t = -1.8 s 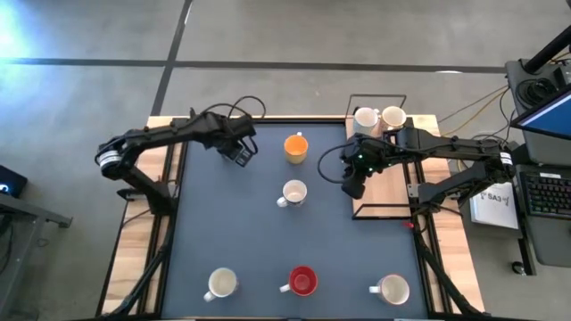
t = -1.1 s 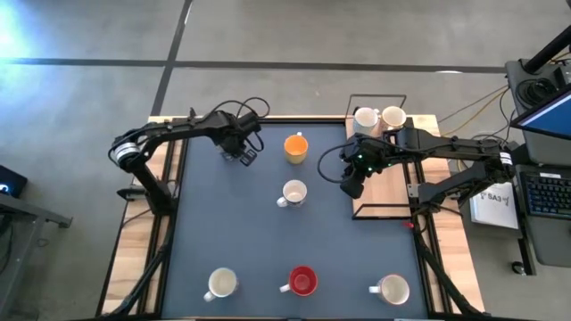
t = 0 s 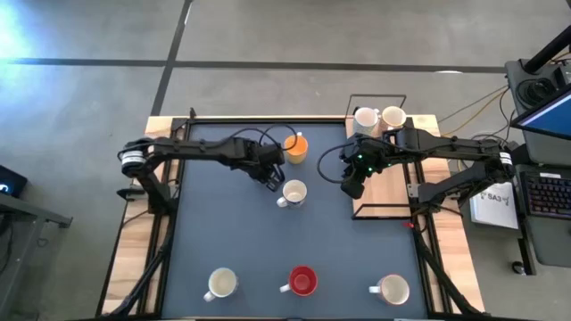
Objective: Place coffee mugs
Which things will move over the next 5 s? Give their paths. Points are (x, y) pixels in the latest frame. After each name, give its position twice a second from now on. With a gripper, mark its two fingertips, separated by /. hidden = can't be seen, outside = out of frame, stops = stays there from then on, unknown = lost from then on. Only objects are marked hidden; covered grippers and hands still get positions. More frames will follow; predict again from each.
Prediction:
white mug with pale pattern: (222, 284) (222, 284) (222, 284) (222, 284) (223, 282) (225, 279) (227, 276) (247, 244) (261, 213) (263, 206) (262, 205)
robot's left gripper: (267, 175)/(267, 175) (273, 175)/(275, 177) (263, 191)/(265, 194) (227, 251)/(230, 254) (211, 269)/(215, 272) (214, 272)/(216, 274) (225, 263)/(225, 263) (247, 230)/(248, 230) (258, 202)/(259, 202) (259, 197)/(259, 198) (259, 197)/(262, 200)

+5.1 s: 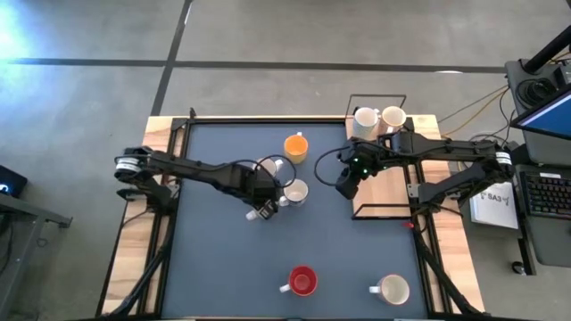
white mug with dark stripes: (294, 193) (294, 193) (294, 193) (296, 193) (305, 194) (332, 186) (357, 170) (372, 164) (378, 159) (380, 154) (382, 149)
robot's left gripper: (259, 196)/(262, 199) (252, 188)/(256, 192) (240, 177)/(244, 181) (228, 167)/(231, 172) (220, 162)/(223, 167) (223, 157)/(226, 162) (224, 152)/(227, 157) stops
robot's right gripper: (340, 178)/(342, 174) (326, 183)/(329, 180) (307, 185)/(311, 182) (302, 189)/(306, 187) (306, 189)/(307, 189) (340, 178)/(341, 178) (366, 160)/(367, 159) (382, 157)/(383, 157) (390, 151)/(391, 150) (396, 147)/(397, 147) (396, 139)/(397, 139)

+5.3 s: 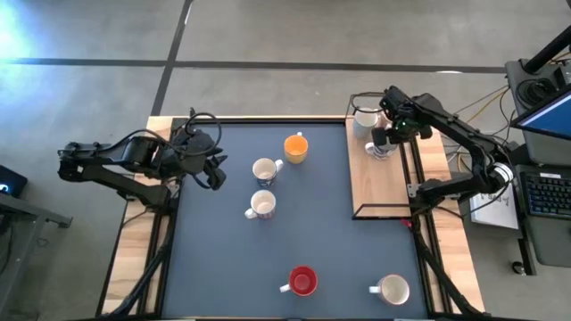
robot's right gripper: (394, 141)/(395, 141) (400, 144)/(400, 144) (399, 145)/(404, 144) (387, 140)/(391, 140) (377, 146)/(381, 145) (378, 146)/(380, 146) (383, 146)/(383, 146) (382, 141)/(382, 141) (384, 140)/(384, 140) (383, 138)/(383, 138) (386, 141)/(386, 141)

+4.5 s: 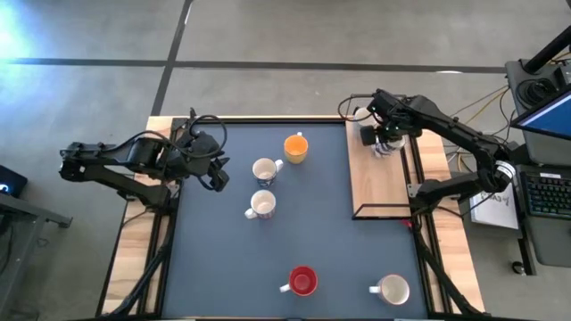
robot's left gripper: (225, 152)/(228, 157) (224, 153)/(228, 157) (224, 153)/(228, 157) (224, 153)/(228, 157) (224, 153)/(228, 157) (224, 154)/(228, 158) (234, 157)/(238, 162) (243, 159)/(245, 165) (261, 175)/(260, 180) (265, 175)/(265, 180) (266, 178)/(266, 183)
robot's right gripper: (383, 138)/(383, 138) (386, 141)/(386, 141) (387, 142)/(387, 142) (385, 142)/(386, 142) (383, 142)/(385, 142) (378, 134)/(383, 133) (357, 138)/(360, 137) (346, 154)/(349, 153) (340, 163)/(344, 162) stops

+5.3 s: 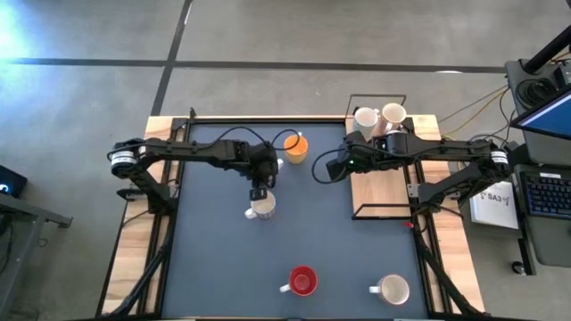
white mug with blue pattern: (267, 172) (277, 169) (278, 170) (282, 173) (286, 176) stops
robot's left gripper: (270, 179)/(270, 180) (278, 176)/(278, 176) (280, 176)/(280, 177) (284, 181)/(284, 181) (287, 183)/(287, 185) (287, 177)/(288, 183) (257, 164)/(258, 169) (236, 151)/(239, 156) (227, 152)/(229, 157) stops
robot's right gripper: (340, 163)/(344, 161) (338, 162)/(341, 160) (331, 163)/(335, 161) (328, 167)/(331, 165) (328, 167)/(331, 165) (328, 164)/(331, 162) (315, 148)/(319, 147) (303, 146)/(306, 146) stops

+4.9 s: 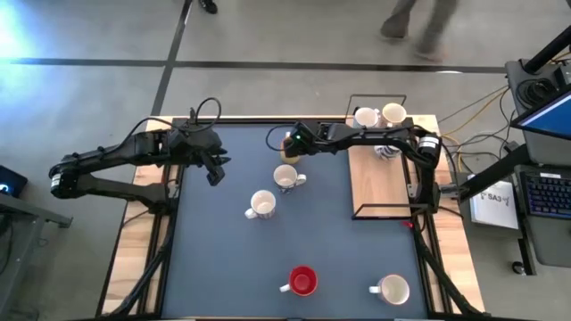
orange mug: (291, 148) (298, 152) (310, 152) (326, 152) (343, 152) (356, 152) (362, 153) (365, 152) stops
robot's right gripper: (300, 146)/(303, 146) (307, 149)/(307, 149) (319, 147)/(319, 146) (334, 145)/(334, 144) (351, 148)/(351, 147) (364, 143)/(364, 143) (368, 146)/(368, 146) (372, 143)/(372, 143) stops

